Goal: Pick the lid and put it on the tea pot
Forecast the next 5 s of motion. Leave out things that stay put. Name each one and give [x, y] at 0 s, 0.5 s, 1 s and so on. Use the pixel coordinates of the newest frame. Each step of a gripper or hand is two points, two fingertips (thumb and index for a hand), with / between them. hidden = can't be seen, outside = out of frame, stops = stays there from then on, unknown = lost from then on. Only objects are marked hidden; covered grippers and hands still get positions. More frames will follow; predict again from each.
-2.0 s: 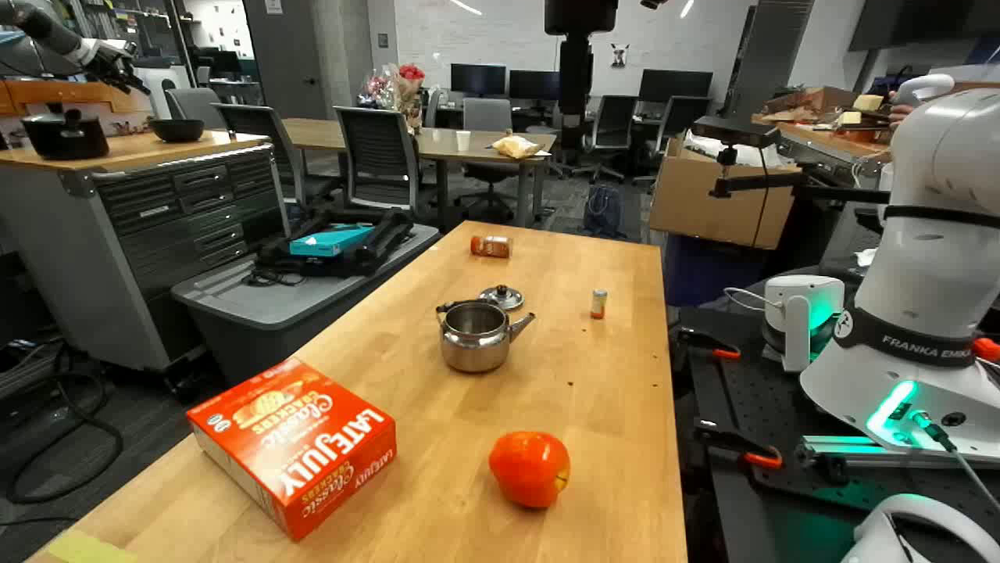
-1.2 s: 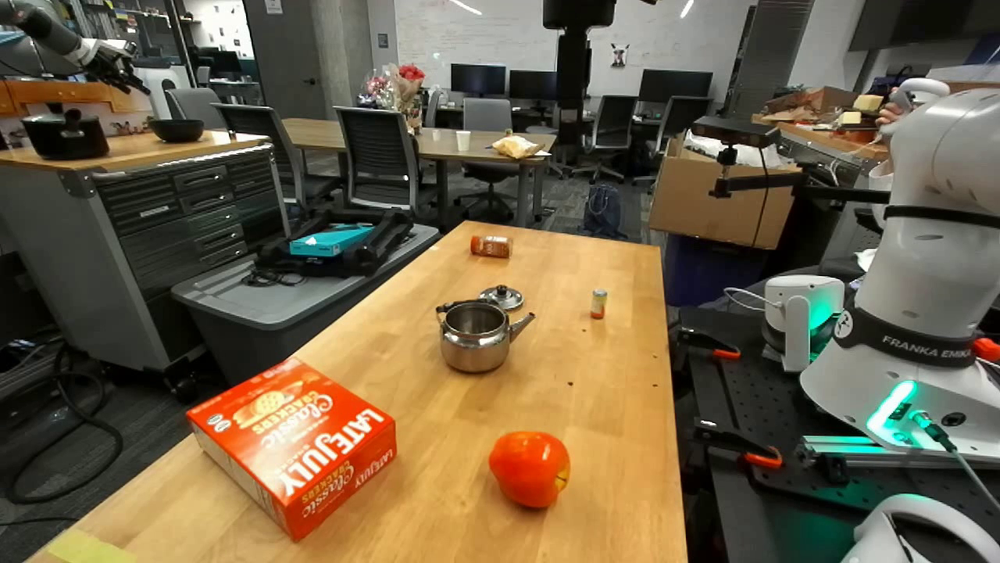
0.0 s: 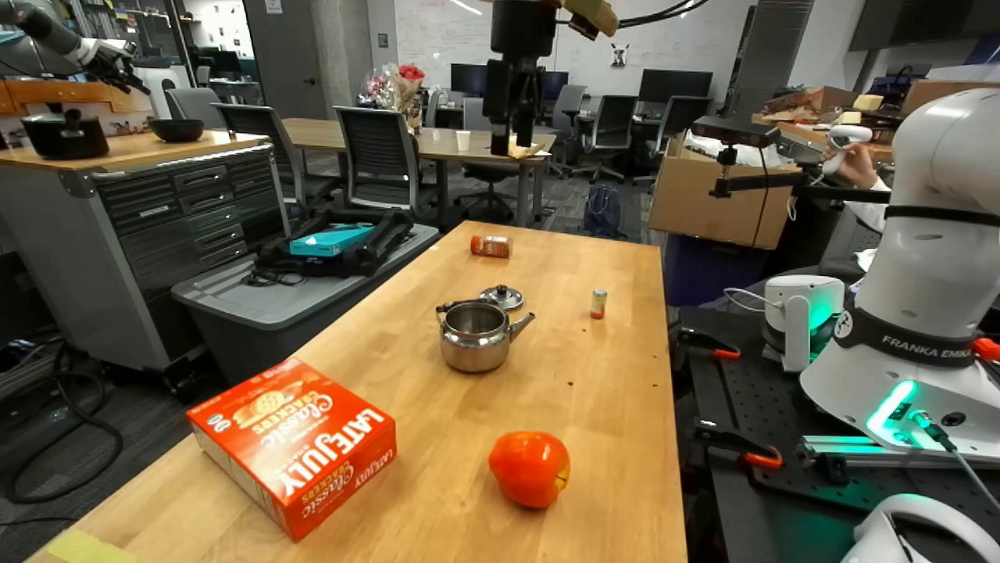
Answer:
white VR controller: [844, 145] [845, 165] [845, 186] [841, 202] [841, 213] [838, 221] [836, 230] [835, 233] [835, 234] [842, 189] [863, 126]
human hand: [852, 145]/[830, 155] [849, 169]/[828, 176] [848, 195]/[828, 200] [847, 205]/[827, 208] [846, 214]/[827, 219] [842, 223]/[824, 229] [841, 232]/[823, 238] [840, 234]/[823, 241] [839, 234]/[822, 242] [846, 191]/[828, 198] [863, 130]/[845, 137]
gripper: [522, 146]/[501, 155] [512, 168]/[482, 178] [506, 191]/[474, 199] [504, 211]/[472, 220] [505, 229]/[473, 241] [506, 239]/[473, 250] [509, 247]/[476, 259] [510, 256]/[477, 269] stops

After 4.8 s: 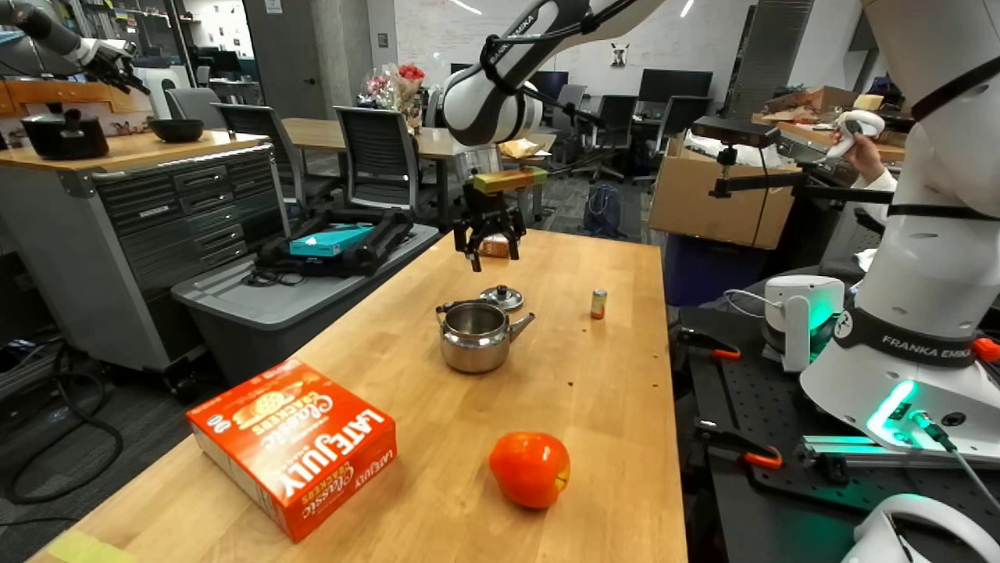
white VR controller: [855, 131] [877, 118] [879, 130] [878, 139] [877, 142] [877, 139] [879, 131] [881, 120] [884, 106] [889, 97] [890, 79]
human hand: [856, 135]/[837, 142] [874, 123]/[857, 129] [878, 136]/[860, 137] [879, 145]/[860, 144] [878, 148]/[859, 147] [877, 145]/[859, 144] [877, 137]/[858, 136] [880, 125]/[861, 125] [889, 110]/[869, 109] [892, 99]/[875, 96] [893, 83]/[874, 80]
gripper: [515, 260]/[480, 271] [515, 260]/[481, 272] [519, 267]/[485, 279] [517, 277]/[483, 290] [518, 280]/[486, 293] [512, 289]/[496, 295] [509, 289]/[499, 293] [504, 292]/[494, 296] [501, 295]/[491, 300] [499, 288]/[489, 291] [497, 276]/[486, 278]

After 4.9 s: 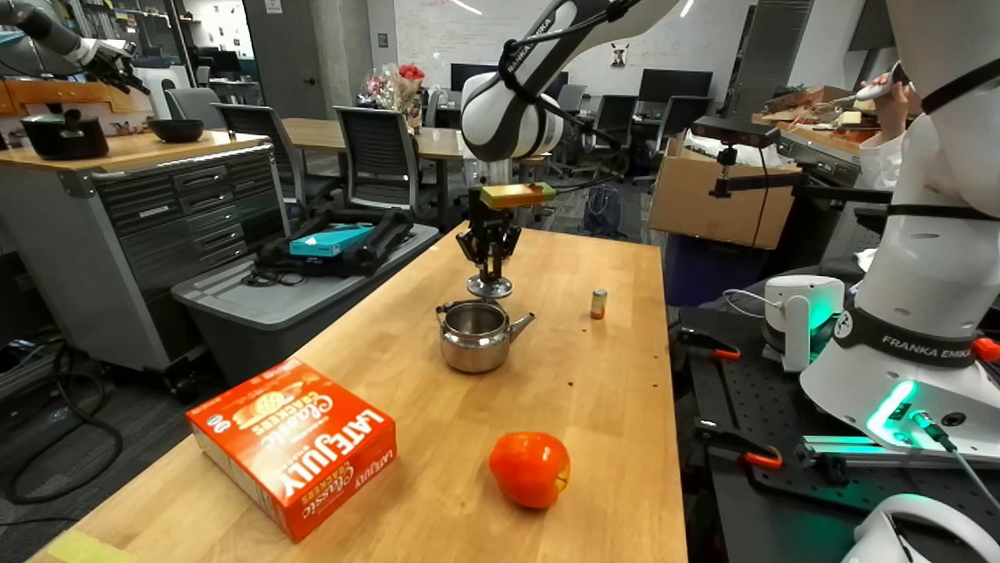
round steel lid: [489, 286] [484, 277] [477, 273] [470, 286] [479, 300] [498, 305] [508, 308] [499, 300] [486, 301] [476, 305] [478, 316]
white VR controller: [891, 81] [886, 68] [884, 57] [892, 56] [910, 53] [925, 40] [928, 31] [901, 39] [877, 59] [865, 77] [891, 74]
human hand: [894, 84]/[875, 81] [887, 75]/[868, 70] [883, 66]/[863, 61] [892, 63]/[872, 58] [914, 55]/[895, 51] [930, 41]/[912, 36] [929, 36]/[909, 32] [899, 47]/[879, 41] [875, 68]/[855, 63] [863, 86]/[842, 82] [887, 83]/[867, 78]
gripper: [497, 277]/[486, 280] [491, 266]/[480, 269] [485, 263]/[473, 266] [475, 276]/[463, 280] [487, 291]/[475, 297] [505, 294]/[494, 300] [515, 296]/[504, 303] [507, 288]/[496, 293] [491, 285]/[479, 291] [482, 294]/[471, 299] [484, 304]/[473, 311]

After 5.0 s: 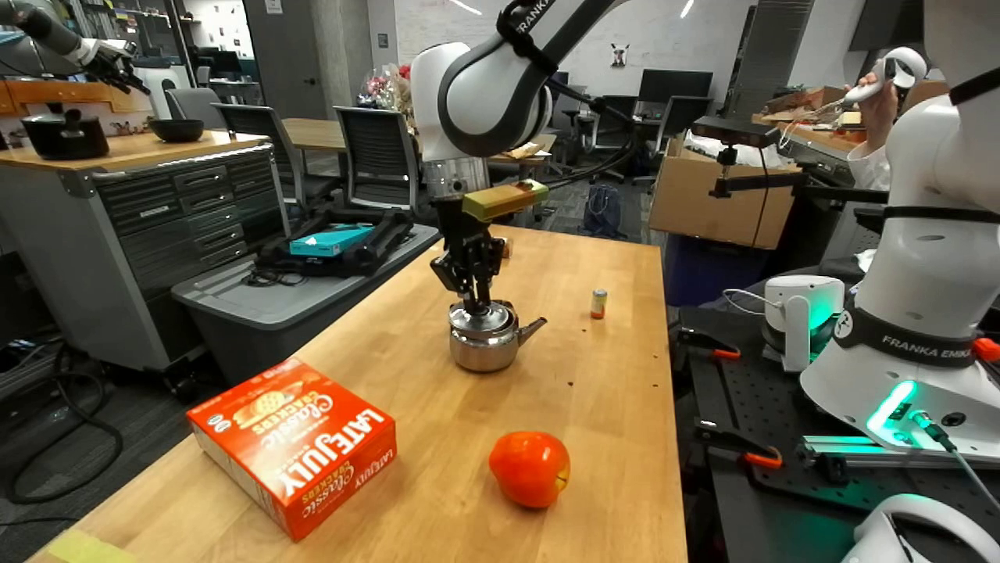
round steel lid: [478, 316] [486, 310] [494, 305] [502, 300] [512, 298] [517, 296] stops
steel teapot: [486, 336] [493, 331] [499, 325] [506, 320] [512, 317] [518, 316] stops
white VR controller: [891, 74] [901, 84] [911, 94] [920, 101] [923, 97] [922, 94] [932, 73] [945, 50] [962, 28] [967, 13] [961, 16]
human hand: [887, 83]/[867, 78] [900, 91]/[882, 87] [913, 99]/[896, 95] [924, 104]/[909, 101] [928, 101]/[912, 97] [927, 99]/[909, 96] [935, 77]/[919, 69] [946, 54]/[932, 43] [963, 32]/[949, 22] [972, 19]/[952, 5] [959, 24]/[941, 9]
gripper: [484, 304]/[473, 311] [487, 301]/[476, 308] [501, 292]/[491, 298] [507, 291]/[499, 295] [519, 288]/[511, 292] [527, 290]/[513, 296] [539, 288]/[512, 301] [544, 284]/[519, 298] [558, 272]/[536, 288] [583, 244]/[567, 271] [585, 228]/[579, 256]

